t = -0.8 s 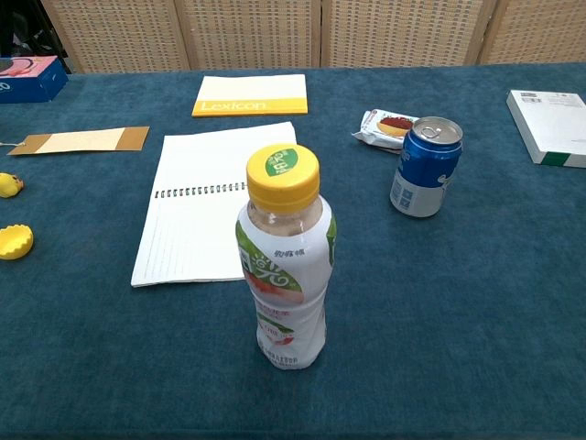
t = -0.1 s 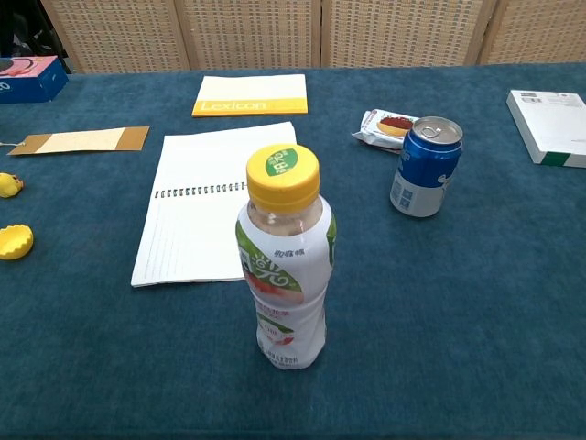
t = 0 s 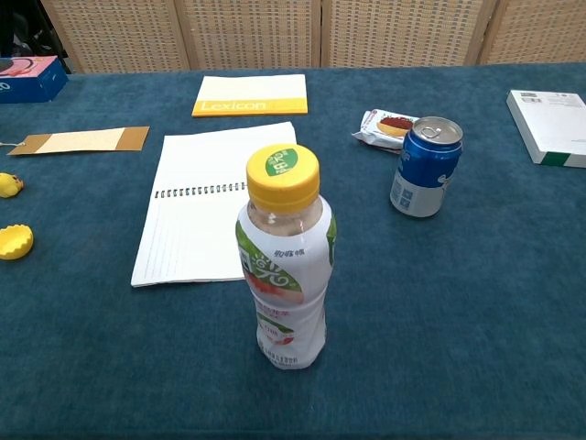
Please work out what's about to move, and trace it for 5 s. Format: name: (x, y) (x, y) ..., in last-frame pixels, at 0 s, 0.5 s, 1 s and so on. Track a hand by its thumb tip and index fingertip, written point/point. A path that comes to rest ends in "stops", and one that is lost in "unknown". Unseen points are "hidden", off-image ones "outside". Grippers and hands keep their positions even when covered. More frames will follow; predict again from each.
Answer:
small yellow toy duck: (8, 185) (8, 185) (8, 185) (8, 185) (8, 185) (8, 185) (8, 185) (8, 185) (8, 185) (10, 185) (14, 175)
black and grey robot hand: outside outside outside outside outside outside (0, 191)/(2, 166) (0, 194)/(9, 172) (0, 195)/(13, 175) (0, 194)/(15, 174) (5, 183)/(21, 165)

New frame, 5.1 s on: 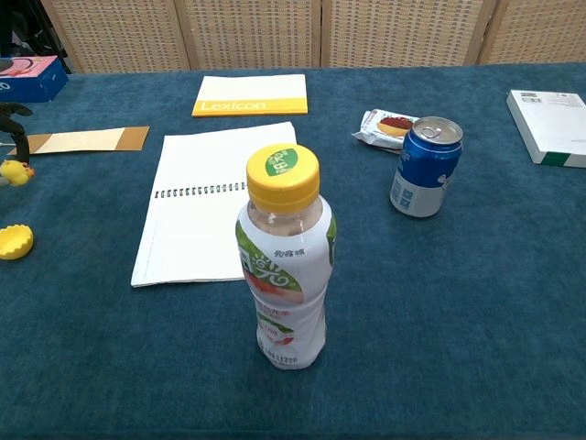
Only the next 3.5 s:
small yellow toy duck: (16, 172) (28, 194) (28, 212) (12, 222) (10, 233) (9, 237) stops
black and grey robot hand: (6, 181)/(23, 163) (17, 204)/(37, 184) (16, 222)/(39, 201) (0, 232)/(23, 211) (0, 242)/(21, 219) (0, 239)/(23, 212) (0, 222)/(38, 192) outside

